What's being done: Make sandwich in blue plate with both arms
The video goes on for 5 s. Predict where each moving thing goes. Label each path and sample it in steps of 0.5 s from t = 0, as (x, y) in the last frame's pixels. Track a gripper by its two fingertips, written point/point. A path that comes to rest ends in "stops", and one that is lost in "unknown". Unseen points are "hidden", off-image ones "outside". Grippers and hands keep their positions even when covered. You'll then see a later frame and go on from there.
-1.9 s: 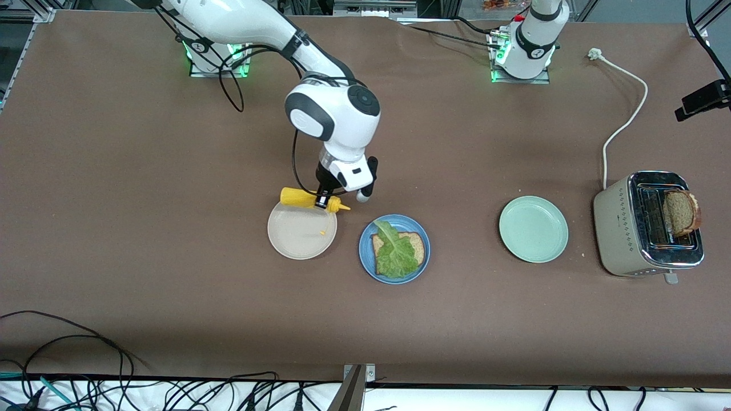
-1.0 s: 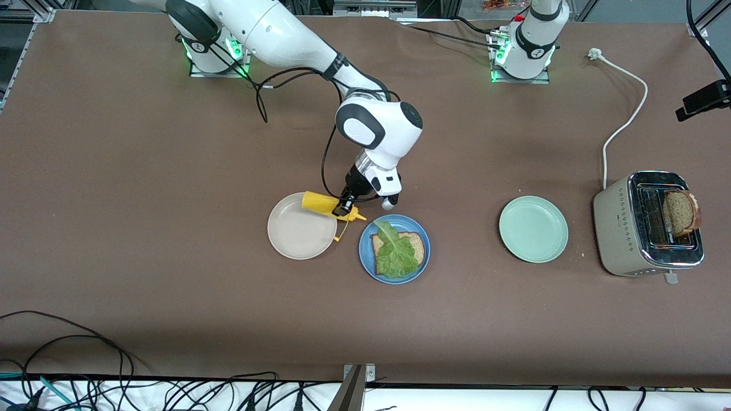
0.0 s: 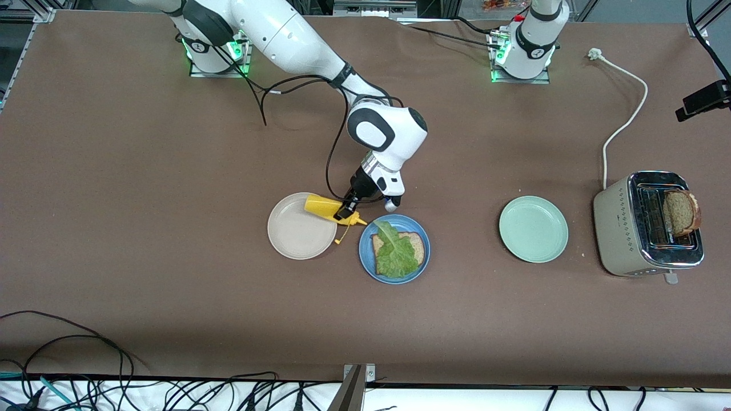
yellow mustard bottle: (329, 209) (331, 206) (313, 192) (269, 177) (211, 176) (172, 185) (157, 190) (170, 195) (182, 199) (192, 199) (192, 190)
robot's left gripper: (679, 116)/(729, 108) (679, 116)/(728, 108) (679, 116)/(728, 108) (680, 121)/(728, 113) (685, 124)/outside (679, 142)/outside (686, 168)/outside (695, 188)/outside (680, 201)/(719, 202) (674, 205)/(712, 206) (678, 206)/(700, 207)
robot's right gripper: (336, 220)/(336, 218) (337, 218)/(338, 216) (327, 203)/(329, 201) (284, 191)/(286, 187) (224, 185)/(227, 181) (177, 189)/(179, 185) (167, 194)/(168, 189) (180, 197)/(180, 193) (191, 201)/(191, 198) (201, 196)/(200, 193) (198, 186)/(197, 183)

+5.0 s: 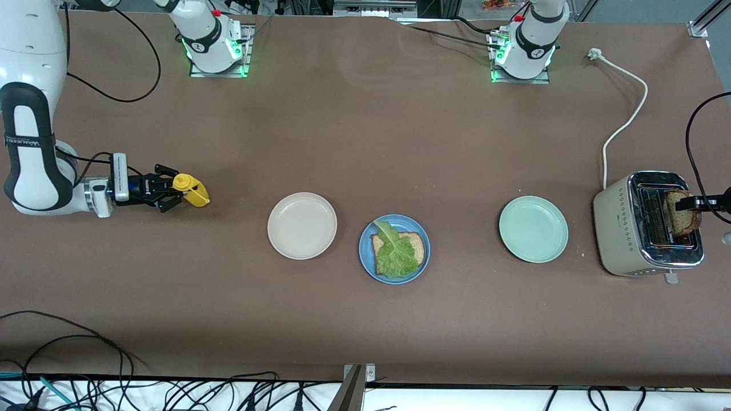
slice of brown bread: (681, 213) (680, 213) (694, 204) (708, 196) (696, 196) (651, 196) (569, 199) (505, 209) (440, 220) (411, 227) (394, 234)
robot's left gripper: (678, 206)/(701, 207) (686, 206)/(691, 206) (701, 203)/(705, 203) outside (730, 176)/outside (670, 180)/(673, 181) (573, 184)/(576, 184) (491, 209)/(493, 209) (447, 212)/(449, 212) (411, 221)/(412, 220) (399, 222)/(400, 222)
robot's right gripper: (198, 186)/(197, 183) (200, 182)/(200, 179) (200, 186)/(198, 176) (197, 191)/(194, 171) (175, 197)/(174, 168) (136, 199)/(134, 166) (104, 186)/(100, 149) (92, 164)/(93, 125) (88, 141)/(108, 108) (90, 136)/(131, 119) (97, 157)/(140, 148)

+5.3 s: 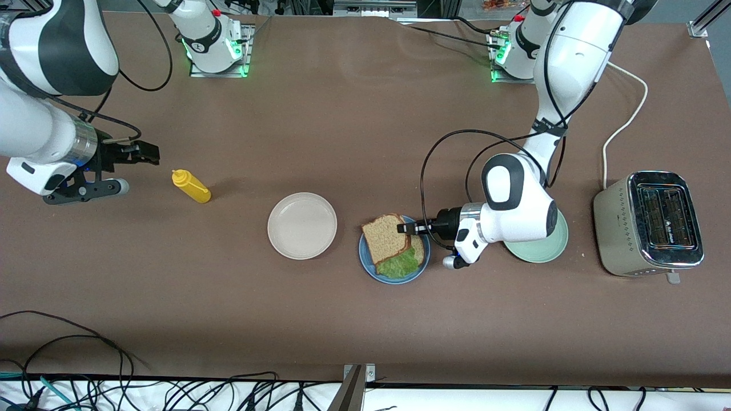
slice of brown bread: (386, 237) (393, 246) (399, 251) stops
robot's left gripper: (398, 228)/(400, 227) (409, 236)/(411, 236) (413, 240)/(421, 239) (411, 239)/(429, 239) (416, 242)/(435, 241) (459, 252)/(479, 255) (528, 242)/(556, 250) (575, 203)/(609, 214) (606, 150)/(650, 156) (637, 117)/(687, 115) (644, 115)/(693, 108)
robot's right gripper: (114, 169)/(155, 162) (111, 170)/(153, 167) (115, 173)/(157, 170) (109, 173)/(151, 172) (110, 173)/(151, 173) (107, 175)/(148, 175) (110, 175)/(151, 177) stops

